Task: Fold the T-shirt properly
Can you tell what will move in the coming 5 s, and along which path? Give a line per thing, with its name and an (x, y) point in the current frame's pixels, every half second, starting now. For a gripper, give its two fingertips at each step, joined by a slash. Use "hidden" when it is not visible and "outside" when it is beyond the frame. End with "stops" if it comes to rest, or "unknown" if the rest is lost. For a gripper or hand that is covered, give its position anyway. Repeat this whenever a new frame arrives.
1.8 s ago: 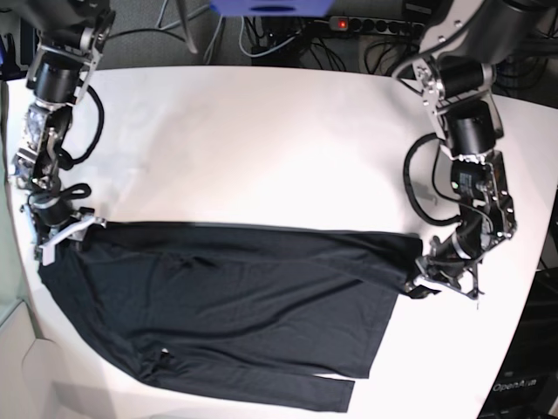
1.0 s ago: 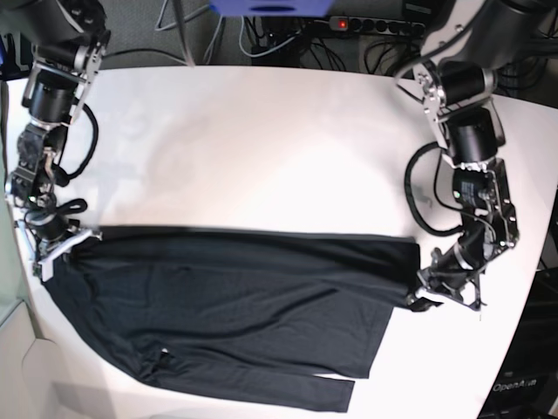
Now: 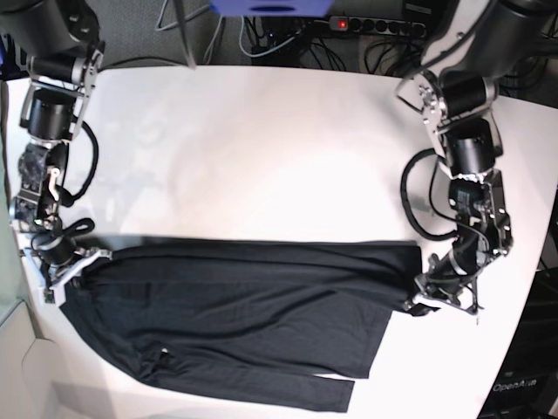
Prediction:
robot's left gripper: (414, 313)/(413, 314) (418, 319)/(416, 320) (418, 330)/(417, 330) (419, 336)/(418, 337) (420, 336)/(419, 337) (432, 339)/(431, 340) (414, 340)/(413, 341) (433, 347)/(411, 358) (403, 314)/(386, 322) (385, 305)/(377, 308) (397, 278)/(390, 281)
robot's right gripper: (86, 286)/(85, 286) (79, 274)/(77, 274) (73, 275)/(72, 274) (75, 276)/(73, 276) (89, 302)/(87, 303) (87, 295)/(86, 295) (85, 305)/(84, 305) (101, 298)/(82, 302) (80, 272)/(63, 273) (78, 266)/(77, 266) (76, 247)/(75, 247)

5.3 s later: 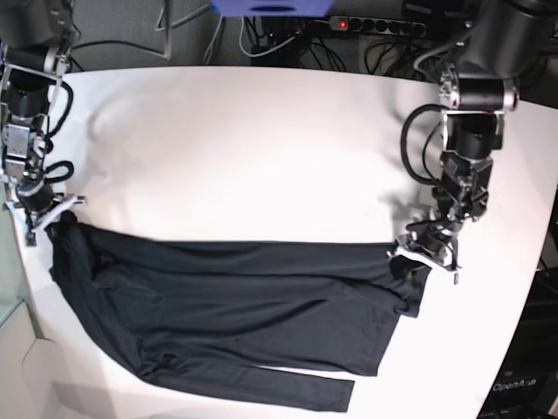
dark long-sleeved T-shirt: (228, 307) (221, 275) (225, 249) (246, 229) (246, 229) (246, 229) (244, 224) (243, 210) (244, 198) stops
robot's left gripper: (404, 264)/(397, 266) (419, 239)/(411, 240) (421, 198)/(413, 197) (438, 155)/(430, 154) (438, 159)/(430, 157) (437, 160)/(429, 159) (438, 163)/(430, 161) (458, 159)/(450, 158) (449, 146)/(441, 144) (452, 141)/(443, 139) (476, 173)/(467, 173)
robot's right gripper: (65, 229)/(64, 229) (42, 188)/(41, 188) (36, 159)/(34, 160) (25, 138)/(24, 137) (22, 169)/(21, 168) (44, 220)/(42, 220) (79, 176)/(78, 176) (52, 137)/(50, 136) (54, 114)/(52, 114) (34, 140)/(33, 140) (15, 159)/(13, 159)

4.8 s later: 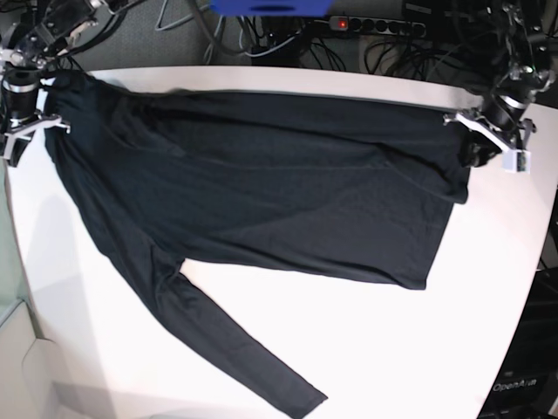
robot's left gripper: (470, 163)/(461, 163) (477, 180)/(468, 179) (507, 229)/(476, 235) (497, 260)/(469, 269) (497, 260)/(466, 267) (498, 254)/(467, 260) (496, 255)/(466, 261) (486, 262)/(456, 269) (456, 278)/(425, 283) (436, 281)/(407, 287) (425, 278)/(397, 286)
robot's right gripper: (18, 164)/(17, 164) (11, 192)/(10, 191) (57, 240)/(44, 240) (106, 248)/(83, 251) (117, 255)/(94, 257) (115, 256)/(93, 257) (127, 251)/(108, 252) (112, 249)/(110, 249) (106, 240)/(105, 240) stops

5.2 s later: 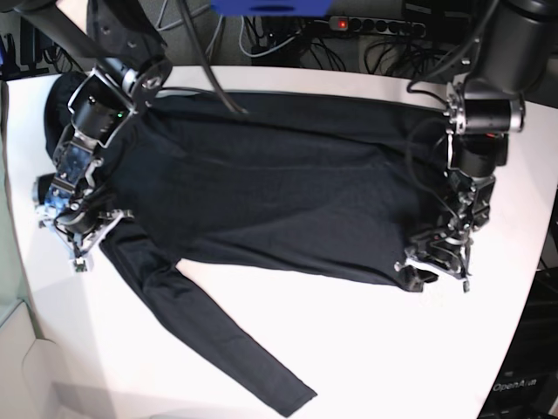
dark long-sleeved T-shirt: (244, 195) (244, 195) (243, 188) (245, 177) (244, 164) stops
robot's left gripper: (424, 276)/(409, 280) (427, 269)/(427, 269) (427, 250)/(427, 250) (481, 232)/(480, 232) (487, 193)/(486, 194) (481, 149)/(481, 149) (479, 143)/(478, 143) (482, 134)/(471, 135) (488, 128)/(461, 130) (493, 137)/(465, 138) (509, 130)/(483, 134)
robot's right gripper: (106, 240)/(104, 240) (97, 238)/(96, 238) (88, 229)/(86, 229) (71, 213)/(70, 213) (66, 178)/(64, 178) (72, 138)/(70, 138) (86, 121)/(84, 121) (93, 122)/(70, 125) (93, 126)/(71, 128) (92, 130)/(69, 132) (74, 138)/(52, 139)

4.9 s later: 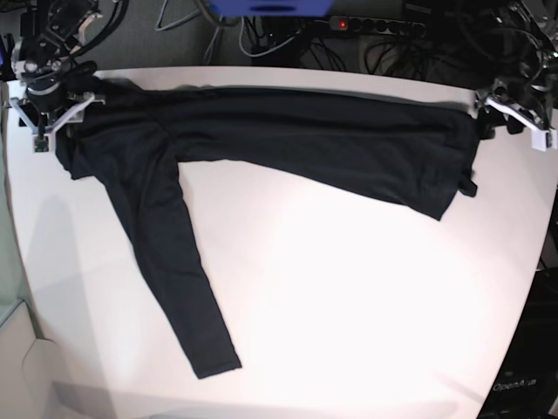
robot's left gripper: (506, 132)/(479, 135) (510, 131)/(484, 134) (512, 131)/(485, 134) (520, 134)/(494, 137) (525, 138)/(498, 141) (535, 161)/(506, 163) (545, 172)/(517, 175) (540, 176)/(512, 180) (537, 171)/(510, 175) (520, 191)/(491, 192) (506, 218)/(476, 217)
robot's right gripper: (77, 136)/(54, 137) (74, 139)/(52, 140) (73, 140)/(51, 141) (75, 139)/(53, 140) (74, 144)/(52, 145) (64, 163)/(42, 164) (58, 193)/(35, 193) (75, 225)/(52, 227) (94, 226)/(71, 228) (117, 225)/(95, 230) (122, 229)/(100, 234)

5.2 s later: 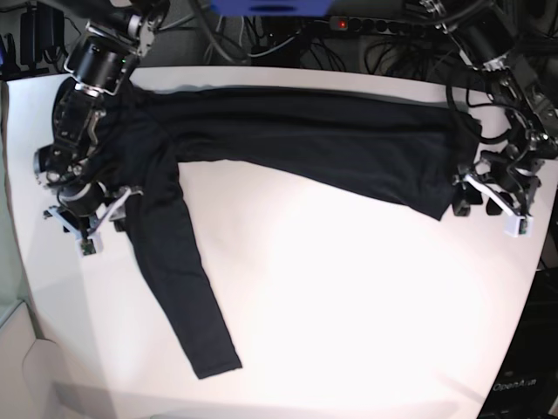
dark long-sleeved T-shirt: (243, 162) (243, 162) (243, 162) (243, 162) (243, 162) (244, 162) (247, 162) (255, 155) (264, 147) (268, 145) (269, 144)
robot's left gripper: (484, 212)/(455, 211) (485, 196)/(456, 194) (499, 190)/(470, 190) (500, 190)/(471, 189) (500, 189)/(471, 189) (499, 183)/(471, 182) (523, 156)/(495, 159) (538, 144)/(509, 145) stops
robot's right gripper: (126, 230)/(104, 235) (152, 261)/(130, 267) (161, 287)/(140, 292) (161, 280)/(141, 285) (159, 271)/(140, 275) (159, 260)/(147, 262) (164, 261)/(162, 262) (220, 252)/(218, 253) (288, 162)/(286, 164) (346, 138)/(345, 140) (345, 124)/(344, 126)

